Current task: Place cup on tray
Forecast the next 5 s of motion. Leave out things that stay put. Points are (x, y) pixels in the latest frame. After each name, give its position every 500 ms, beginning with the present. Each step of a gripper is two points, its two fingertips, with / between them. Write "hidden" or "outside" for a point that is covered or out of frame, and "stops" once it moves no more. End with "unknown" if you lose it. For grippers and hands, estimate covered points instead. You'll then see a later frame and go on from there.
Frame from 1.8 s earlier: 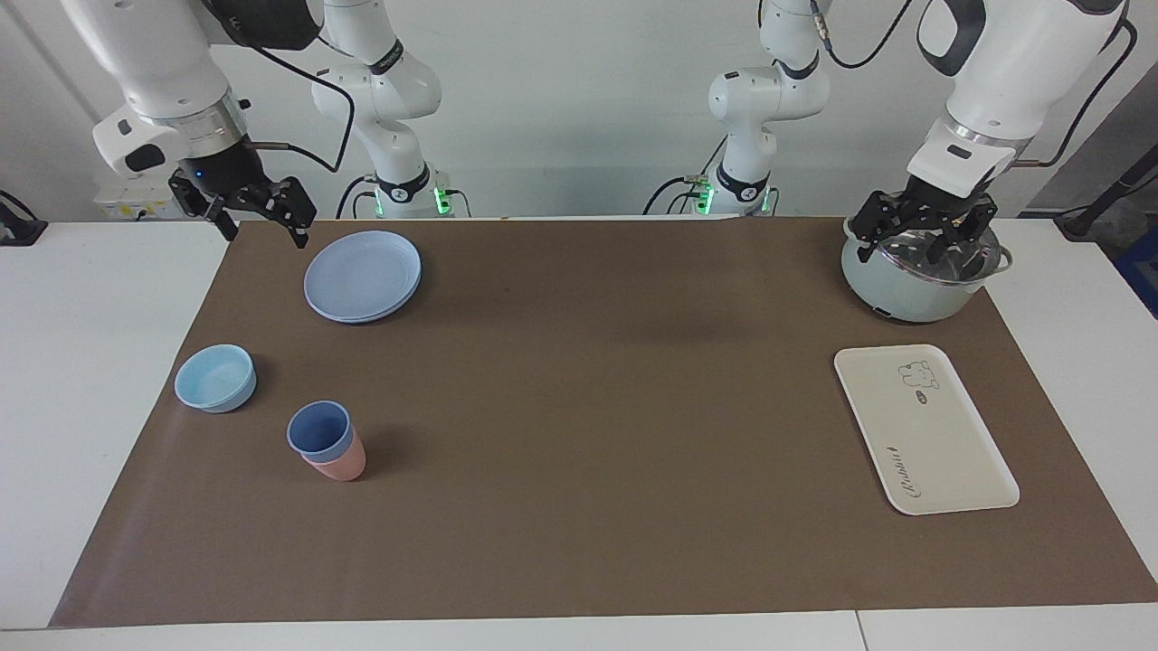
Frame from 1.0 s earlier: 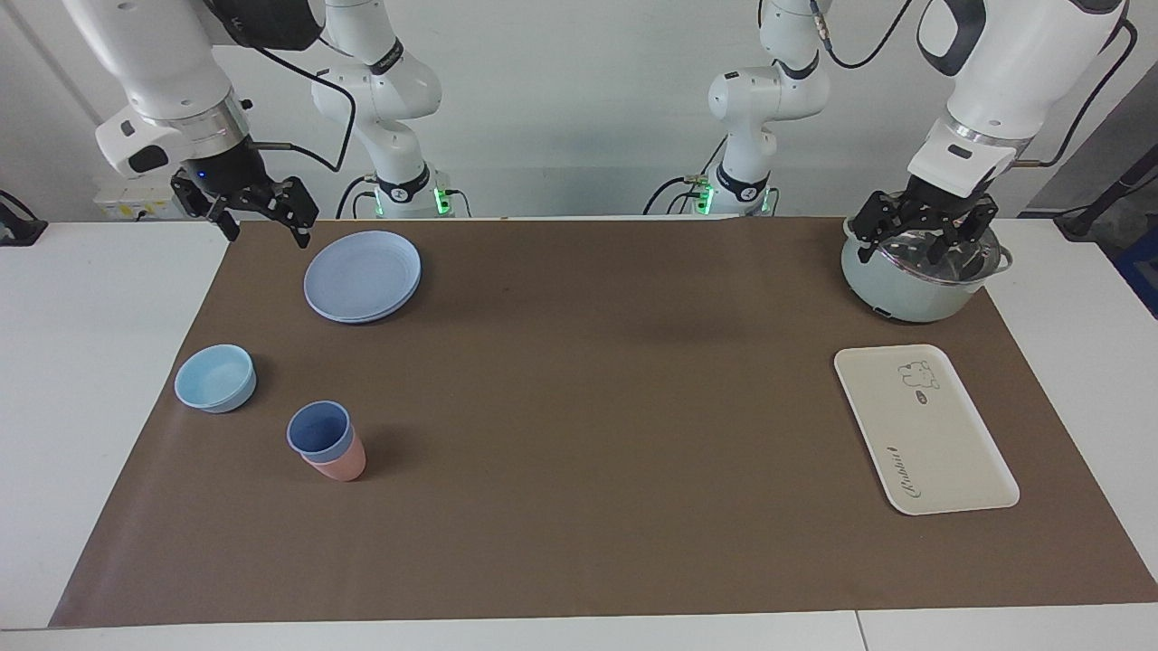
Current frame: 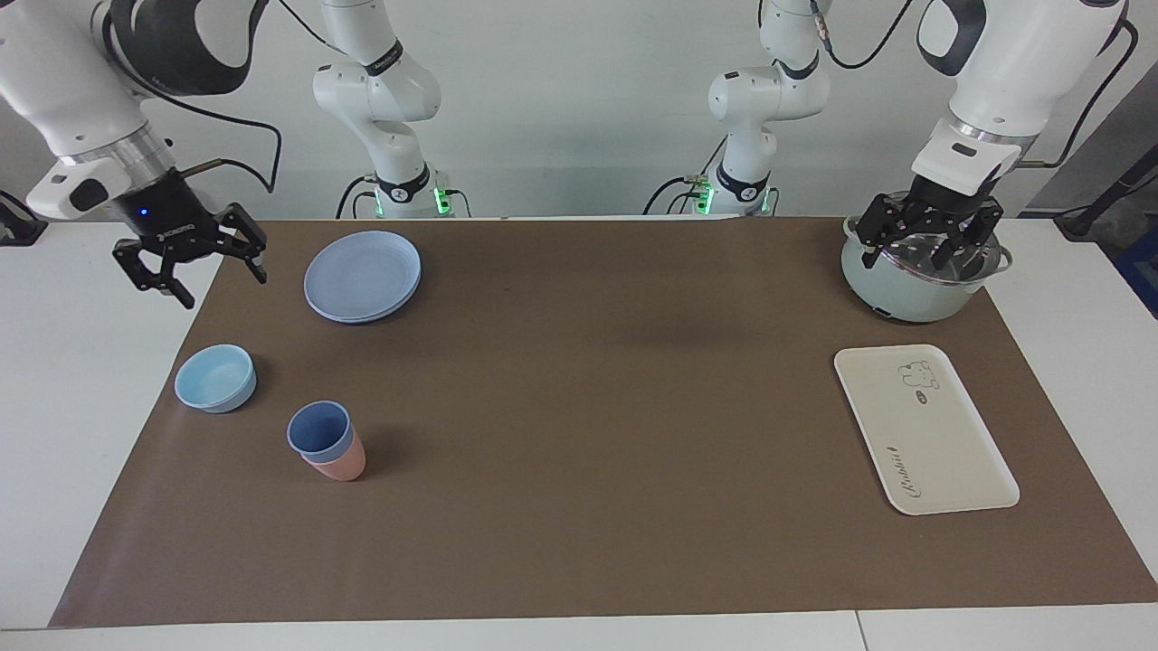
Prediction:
blue cup: (324, 438) (324, 438) (324, 438) (324, 438) (324, 438) (326, 438) (329, 438) (334, 420) (403, 375) (492, 333) (527, 319)
pink cup: (331, 447) (331, 447) (331, 447) (331, 447) (331, 447) (332, 447) (335, 447) (339, 429) (402, 385) (485, 345) (515, 333)
robot's left gripper: (872, 263)/(937, 264) (870, 265)/(935, 266) (869, 265)/(934, 266) (835, 270)/(899, 271) (831, 269)/(895, 271) (839, 270)/(903, 271) (839, 270)/(903, 271) (825, 272)/(888, 275) (730, 296)/(774, 308) (618, 329)/(655, 344) (553, 316)/(594, 334)
robot's right gripper: (194, 303)/(262, 280) (227, 391)/(281, 349) (262, 442)/(305, 396) (294, 461)/(334, 415) (314, 468)/(354, 423) (316, 472)/(358, 427) (328, 475)/(365, 435) (331, 469)/(367, 428) (395, 412)/(429, 368) (490, 369)/(521, 328) (510, 362)/(540, 321)

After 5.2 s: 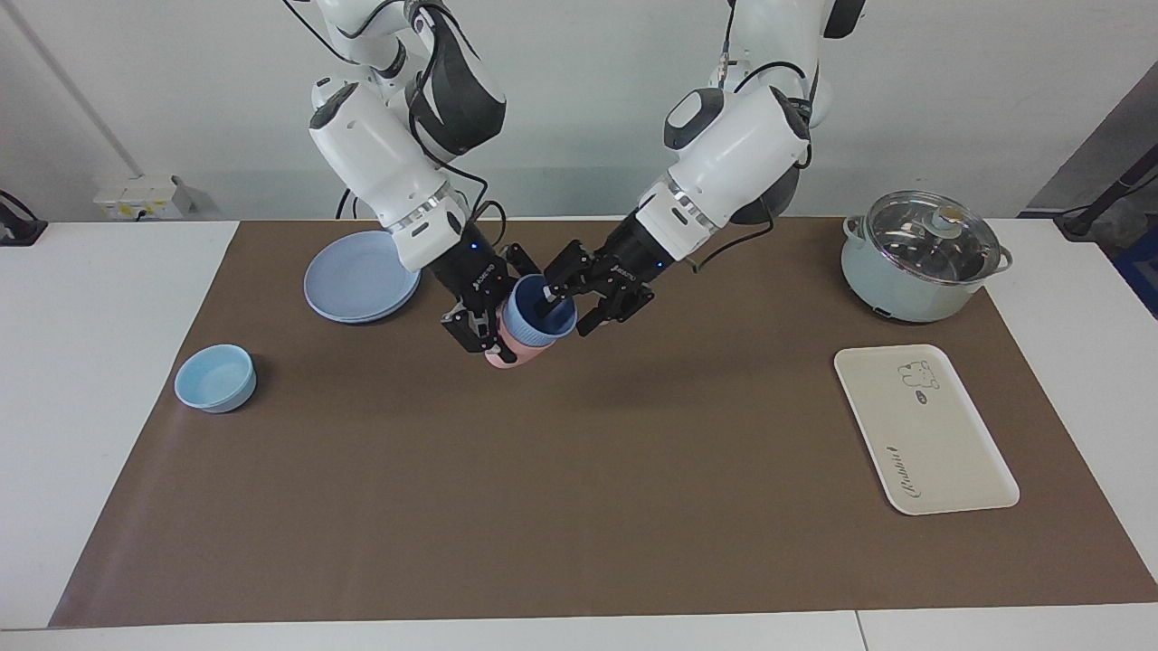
blue cup: (532, 318) (535, 318) (556, 313) (752, 367) (906, 390) (953, 384) (936, 403) stops
pink cup: (518, 333) (517, 333) (515, 335) (470, 350) (385, 384) (324, 429) (334, 443) stops
robot's left gripper: (541, 312)/(580, 330) (560, 320)/(565, 322) (583, 315)/(587, 317) (796, 374)/(799, 374) (964, 381)/(968, 381) (981, 380)/(985, 380) (963, 404)/(968, 404) (958, 384)/(994, 386) (869, 334)/(914, 336) (869, 231)/(916, 232) (867, 224)/(911, 226)
robot's right gripper: (514, 361)/(543, 320) (514, 362)/(543, 322) (511, 366)/(541, 326) (476, 380)/(514, 341) (358, 419)/(404, 376) (317, 461)/(355, 419) (328, 473)/(364, 433) (339, 470)/(373, 431) (334, 470)/(373, 424) (311, 456)/(355, 408) (284, 406)/(334, 355)

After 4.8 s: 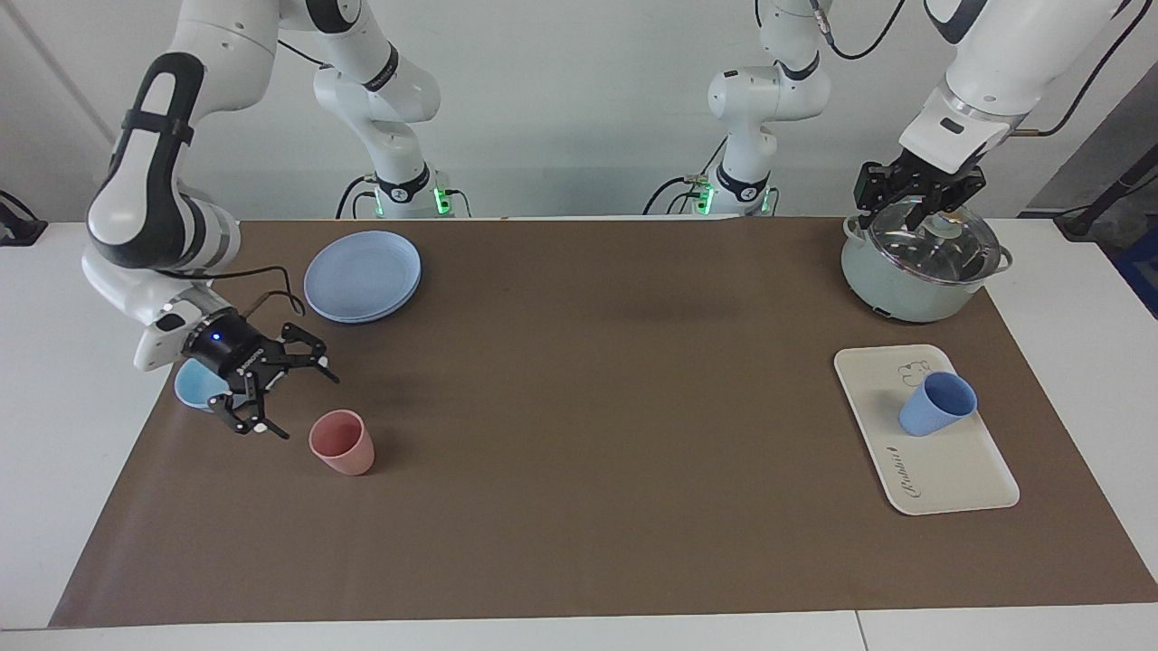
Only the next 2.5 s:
robot's left gripper: (867, 224)/(911, 225) (870, 229)/(914, 231) (886, 251)/(932, 252) (867, 276)/(912, 277) (865, 261)/(923, 263) (859, 245)/(922, 247)
robot's right gripper: (289, 433)/(336, 381) (309, 401)/(365, 357) (289, 362)/(356, 348) (255, 251)/(321, 254) (246, 220)/(313, 226) (240, 221)/(308, 226)

